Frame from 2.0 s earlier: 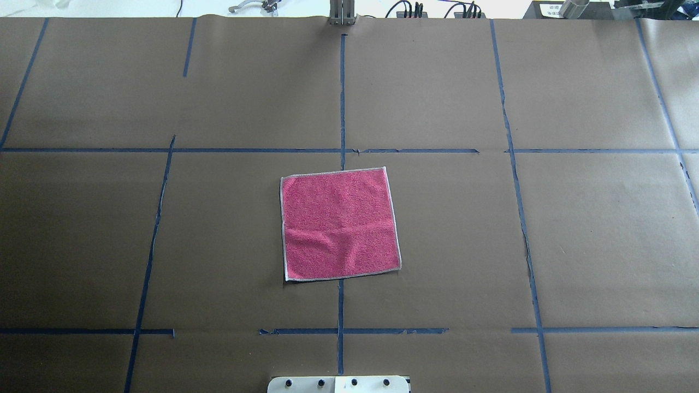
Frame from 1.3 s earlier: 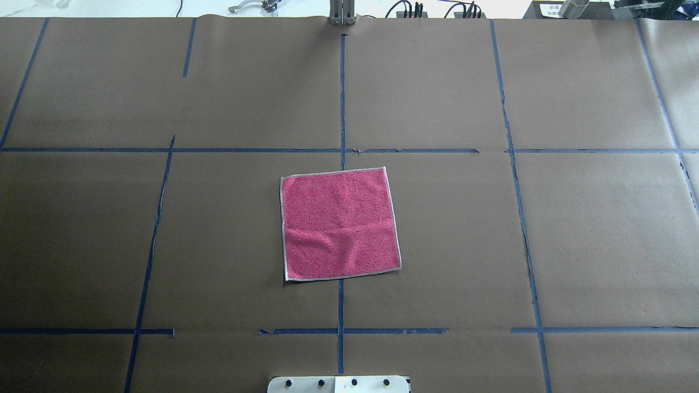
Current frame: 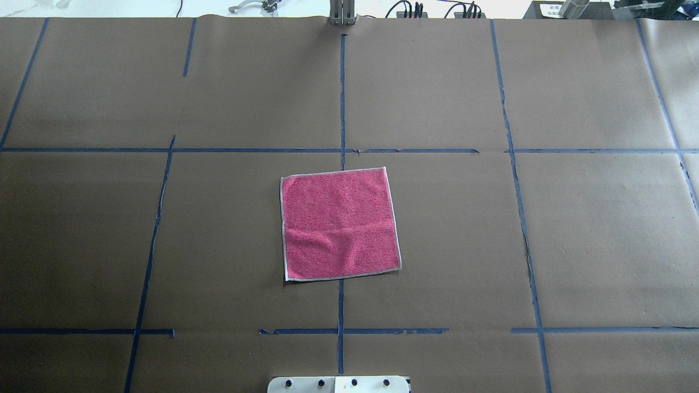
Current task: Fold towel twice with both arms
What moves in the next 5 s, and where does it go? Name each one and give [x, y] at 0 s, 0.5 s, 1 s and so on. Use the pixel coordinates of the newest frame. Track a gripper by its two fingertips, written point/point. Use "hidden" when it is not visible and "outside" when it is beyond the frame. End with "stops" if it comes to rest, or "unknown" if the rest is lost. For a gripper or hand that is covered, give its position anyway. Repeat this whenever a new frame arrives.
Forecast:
robot's left gripper: outside [34, 152]/[75, 158] [143, 196]/[186, 193] [182, 223]/[227, 213] [216, 247]/[259, 234] [222, 255]/[265, 241] [225, 256]/[268, 242] [226, 256]/[269, 242] [225, 257]/[268, 242] [225, 260]/[268, 243] [243, 292]/[282, 269]
robot's right gripper: outside [644, 187]/[683, 182] [567, 194]/[606, 194] [481, 213]/[522, 217] [408, 246]/[448, 255] [383, 258]/[420, 273] [386, 261]/[417, 276] [390, 265]/[413, 276] [398, 269]/[403, 272] [398, 268]/[398, 268] [399, 267]/[399, 267]

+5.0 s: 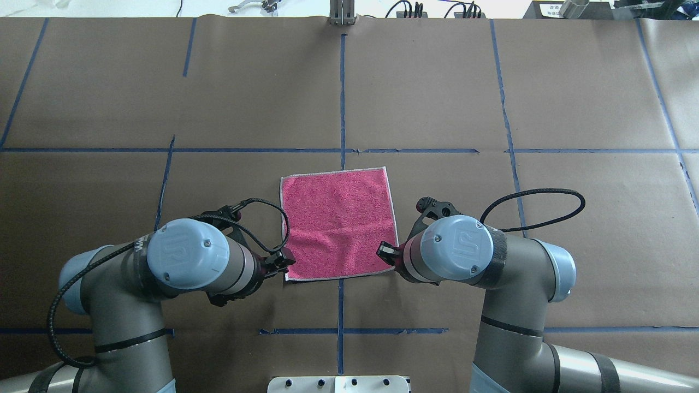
pink and grey towel: [340, 224] [340, 224] [340, 224] [340, 224] [340, 224] [339, 224] [337, 223] [338, 228] [339, 222] [339, 213] [338, 209]
robot's left gripper: [243, 292]/[282, 269] [256, 299]/[291, 277] [263, 291]/[294, 272] [269, 289]/[298, 271] [282, 283]/[293, 276] [288, 275]/[289, 275] [279, 270]/[279, 269] [276, 271]/[276, 271] [281, 247]/[281, 247] [280, 218]/[280, 217] [280, 205]/[280, 205]
robot's right gripper: [399, 267]/[399, 267] [400, 268]/[400, 268] [401, 268]/[401, 268] [401, 268]/[401, 268] [401, 268]/[401, 268] [401, 268]/[401, 268] [399, 273]/[399, 273] [397, 282]/[397, 282] [400, 259]/[400, 259] [398, 216]/[398, 216] [396, 190]/[396, 190]

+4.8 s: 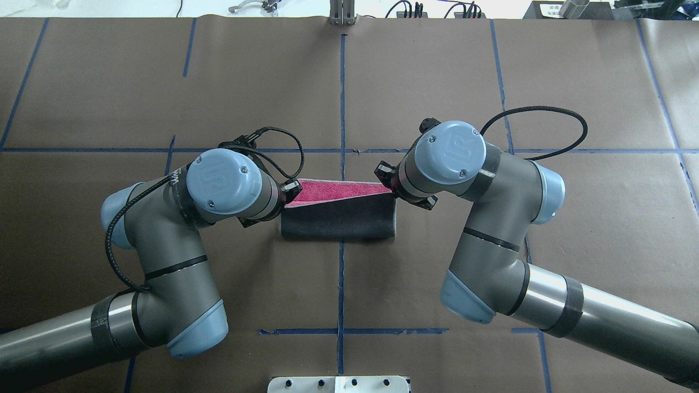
pink and grey towel: [339, 210] [337, 207] [337, 205] [336, 203] [336, 203] [336, 203] [336, 203] [336, 203] [336, 203] [344, 203] [355, 204]
robot's left gripper: [280, 208]/[280, 208] [281, 198]/[281, 198] [283, 187]/[283, 187] [286, 178]/[287, 178] [279, 171]/[297, 158] [276, 191]/[300, 171] [268, 217]/[291, 195] [273, 230]/[293, 210] [283, 222]/[285, 219] [288, 216]/[288, 216] [330, 200]/[330, 199]
robot's right gripper: [396, 194]/[396, 194] [392, 186]/[392, 186] [391, 185]/[391, 185] [392, 185]/[392, 185] [378, 176]/[400, 191] [383, 169]/[418, 194] [386, 169]/[422, 195] [385, 169]/[421, 195] [385, 169]/[421, 195] [386, 167]/[422, 194] [436, 138]/[473, 168]

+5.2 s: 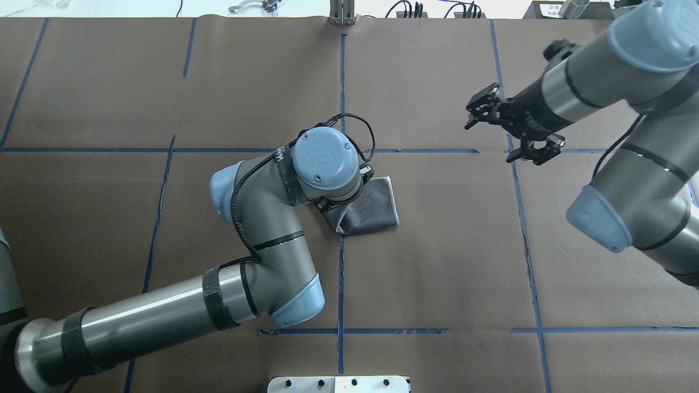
pink and grey towel: [358, 204] [371, 203] stops
robot's left gripper: [347, 197]/[348, 197] [383, 206]/[383, 206] [397, 206]/[404, 203] [388, 208]/[424, 189] [328, 190]/[368, 172] [214, 167]/[255, 162] [73, 136]/[113, 145] outside outside outside outside
robot's right gripper: [468, 128]/[505, 158] [508, 123]/[547, 151] [512, 124]/[551, 153] [518, 129]/[557, 158] [531, 130]/[571, 156] [569, 141]/[613, 156] [626, 162]/[670, 164] outside outside stops

